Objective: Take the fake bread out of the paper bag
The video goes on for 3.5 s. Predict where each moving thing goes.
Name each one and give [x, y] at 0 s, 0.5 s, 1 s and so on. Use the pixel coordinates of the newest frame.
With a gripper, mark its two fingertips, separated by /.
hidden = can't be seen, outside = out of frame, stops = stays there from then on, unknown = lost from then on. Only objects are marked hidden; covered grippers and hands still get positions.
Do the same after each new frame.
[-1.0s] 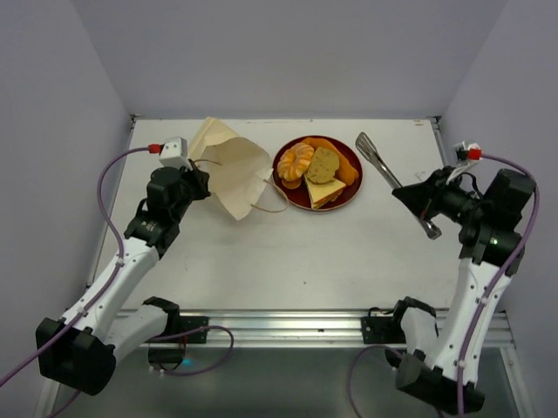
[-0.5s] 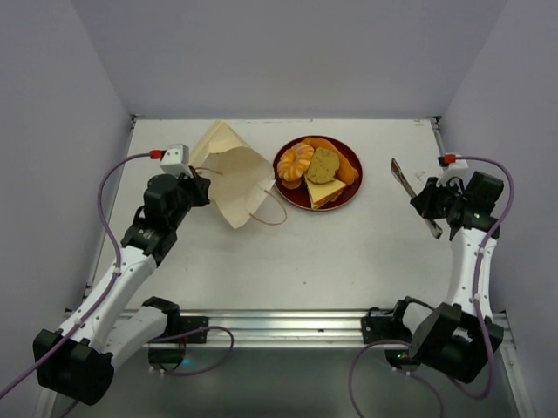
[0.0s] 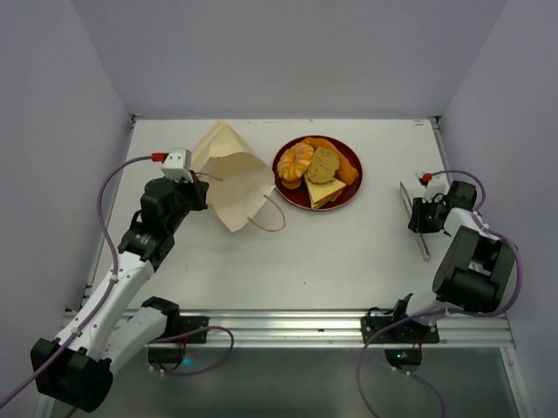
beige paper bag: [231, 175] [226, 152] [211, 147] [200, 140] [199, 142] [196, 145] stops
robot's left gripper: [207, 183]/[207, 183] [201, 159]/[201, 159] [183, 148]/[183, 148] [181, 132]/[181, 132] [171, 142]/[175, 127] [157, 139]/[168, 120] [140, 131]/[158, 115] [134, 171]/[162, 162]
robot's right gripper: [410, 225]/[416, 225] [403, 227]/[428, 224] [410, 212]/[440, 207] [408, 213]/[440, 208] [408, 213]/[439, 208] [409, 212]/[440, 207] [412, 211]/[444, 207] [422, 204]/[458, 204]

